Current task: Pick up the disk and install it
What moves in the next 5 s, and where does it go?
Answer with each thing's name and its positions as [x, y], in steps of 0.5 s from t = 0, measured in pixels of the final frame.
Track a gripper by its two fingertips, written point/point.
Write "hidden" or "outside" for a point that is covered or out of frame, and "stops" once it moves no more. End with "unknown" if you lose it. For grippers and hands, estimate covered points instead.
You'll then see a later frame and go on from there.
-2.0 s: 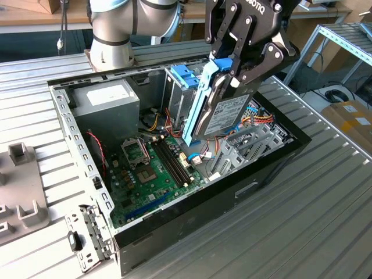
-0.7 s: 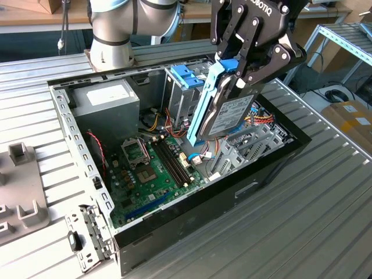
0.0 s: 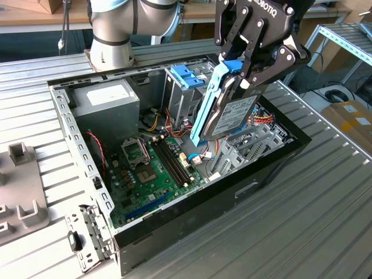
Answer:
hard disk in blue caddy: [234, 99] [236, 99] [237, 99] [239, 99] [241, 100] [243, 100] [244, 100] [246, 100] [247, 100] stops
gripper: [225, 84]/[236, 96] [227, 84]/[238, 97] [228, 84]/[239, 97] [230, 85]/[242, 98] [232, 85]/[243, 98] [234, 85]/[245, 98] [235, 85]/[246, 98] [237, 86]/[248, 98] [238, 86]/[249, 98] stops

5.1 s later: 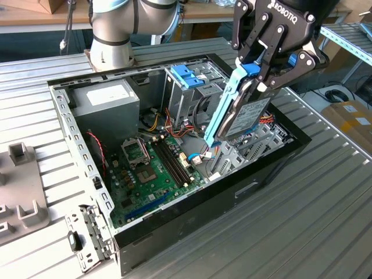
hard disk in blue caddy: [250, 100] [252, 101] [253, 101] [254, 101] [256, 101] [257, 101] [258, 101] [259, 102] [260, 102] [262, 102] [264, 102]
gripper: [240, 86]/[252, 98] [242, 86]/[253, 98] [243, 86]/[255, 99] [245, 86]/[256, 99] [246, 87]/[257, 99] [247, 87]/[258, 99] [248, 87]/[260, 100] [250, 87]/[261, 100] [251, 87]/[262, 100] [253, 87]/[264, 99] [255, 87]/[266, 99]

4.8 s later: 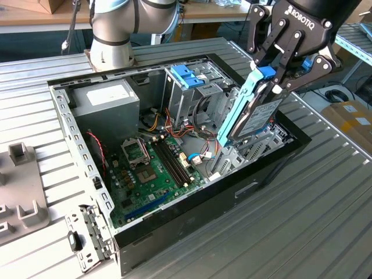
hard disk in blue caddy: [263, 102] [265, 102] [268, 102] [270, 103] stops
gripper: [254, 87]/[266, 99] [257, 87]/[268, 99] [260, 87]/[271, 99] [262, 88]/[273, 100] stops

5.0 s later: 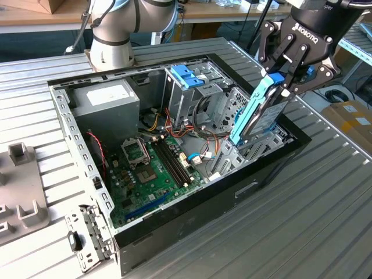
hard disk in blue caddy: [271, 105] [270, 106] [270, 107] [269, 109] [268, 110] [266, 112] [266, 114] [265, 115] [264, 115] stops
gripper: [264, 90]/[275, 101] [263, 92]/[274, 102] [263, 93]/[273, 103] [262, 94]/[272, 105] [261, 96]/[271, 107] [260, 98]/[270, 109] [259, 100]/[269, 111] [258, 101]/[268, 112] stops

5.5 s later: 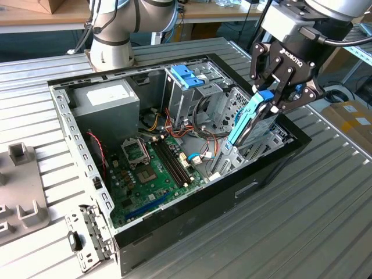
hard disk in blue caddy: [263, 118] [262, 119] [261, 119] [261, 120] [260, 121] [260, 122] [259, 123] [259, 124] [258, 125] [258, 126] [256, 128]
gripper: [256, 105]/[266, 115] [256, 106]/[265, 116] [255, 107]/[265, 117] [255, 107]/[264, 118] [254, 109]/[264, 119] [254, 109]/[263, 119] [253, 110]/[263, 120] [253, 111]/[262, 121] [252, 112]/[262, 122] stops

